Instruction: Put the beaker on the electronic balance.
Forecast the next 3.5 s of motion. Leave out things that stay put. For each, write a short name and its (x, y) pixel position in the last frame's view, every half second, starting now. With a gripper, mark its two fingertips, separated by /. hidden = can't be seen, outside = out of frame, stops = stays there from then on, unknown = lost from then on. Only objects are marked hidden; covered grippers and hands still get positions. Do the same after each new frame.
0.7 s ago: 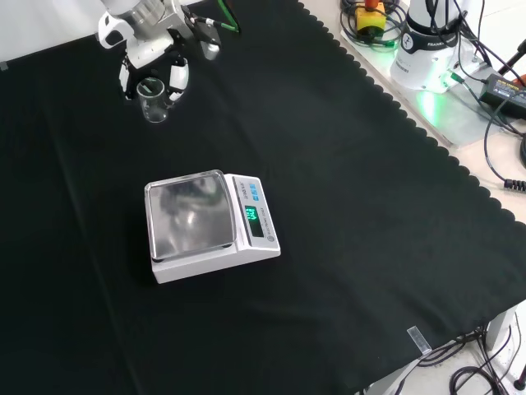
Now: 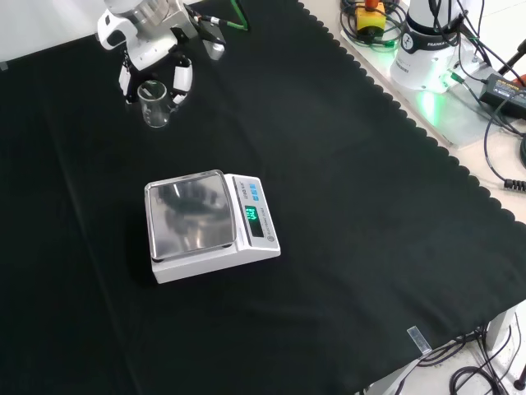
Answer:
clear glass beaker: (154, 105) (160, 123) (167, 141) (172, 163) (177, 184) (190, 200) stops
robot gripper: (134, 109)/(172, 108) (139, 128)/(178, 125) (145, 147)/(184, 142) (151, 171)/(189, 163) (157, 194)/(193, 184) (173, 211)/(207, 200) (170, 213)/(209, 197) (162, 199)/(219, 187)

